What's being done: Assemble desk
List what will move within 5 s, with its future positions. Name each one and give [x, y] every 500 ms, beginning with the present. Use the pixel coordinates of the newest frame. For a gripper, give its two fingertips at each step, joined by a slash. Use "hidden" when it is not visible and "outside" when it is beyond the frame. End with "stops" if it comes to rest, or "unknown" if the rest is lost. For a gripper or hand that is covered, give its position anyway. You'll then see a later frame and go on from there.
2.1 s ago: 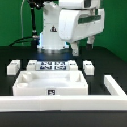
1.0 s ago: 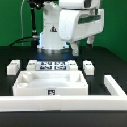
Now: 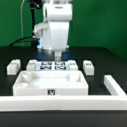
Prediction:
white square tabletop: [51, 84] [51, 84] [52, 85] [53, 85] [57, 86] [73, 88] [76, 89] stops
gripper: [58, 59]/[57, 53] [51, 81]/[50, 73] [51, 79]/[50, 75] [51, 77]/[51, 77] [52, 77]/[52, 77] [72, 80]/[72, 80] [73, 81]/[73, 80] [73, 85]/[72, 77] [73, 85]/[72, 77] [77, 73]/[79, 66] [80, 67]/[91, 62]

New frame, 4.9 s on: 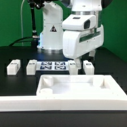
white desk leg with tags: [89, 67] [89, 67] [89, 67] [89, 67] [89, 67] [89, 67] [89, 67] [89, 67] [90, 66] [89, 52] [91, 49]
gripper: [81, 68]/[90, 62] [82, 65]/[99, 62] [85, 68]/[104, 66] [85, 65]/[104, 63] [84, 64]/[102, 63] [85, 68]/[103, 67] [84, 70]/[100, 68] [88, 69]/[96, 69] [88, 69]/[96, 69] [85, 49]/[94, 47] [88, 50]/[97, 49]

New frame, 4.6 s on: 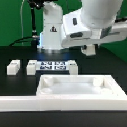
white desk leg with tags: [88, 49] [91, 48] [95, 49] [100, 50] [106, 52] [108, 57] [108, 65] [109, 70] [109, 71] stops
gripper: [86, 48]/[94, 47] [89, 46]/[98, 45] [90, 37]/[100, 36] [97, 19]/[108, 18] [99, 21]/[110, 20] [103, 39]/[114, 37] [103, 47]/[114, 46] [103, 52]/[114, 50] [106, 53]/[117, 52] [103, 53]/[114, 52] [102, 54]/[117, 52]

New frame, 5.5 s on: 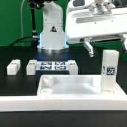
white desk leg with tags: [109, 72] [109, 72] [109, 72] [108, 72] [107, 72] [107, 72] [107, 73] [108, 73] stops
gripper: [97, 55]/[122, 52] [98, 56]/[123, 53] [98, 62]/[123, 59] [95, 59]/[120, 55] [102, 58]/[114, 57] [100, 59]/[112, 58] [101, 58]/[108, 59] [105, 56]/[114, 59] [100, 56]/[124, 58] [99, 60]/[124, 58] [106, 59]/[118, 59]

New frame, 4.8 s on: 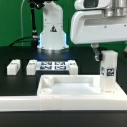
gripper: [102, 60]/[123, 58] [104, 60]/[116, 60] [104, 59]/[111, 61] [101, 58]/[115, 61] [99, 59]/[124, 60] [98, 60]/[122, 57] [105, 59]/[116, 58] [103, 59]/[115, 59] [102, 59]/[110, 60] [108, 58]/[110, 61] [111, 58]/[112, 60]

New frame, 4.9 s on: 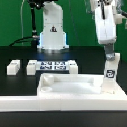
gripper: [111, 58]/[111, 60] [107, 60]/[124, 63] [100, 60]/[126, 61] [105, 62]/[121, 62] [105, 61]/[115, 63] [107, 61]/[110, 63] [108, 61]/[112, 64] [104, 62]/[123, 64] [98, 63]/[125, 63] [102, 64]/[118, 63] [104, 63]/[114, 64]

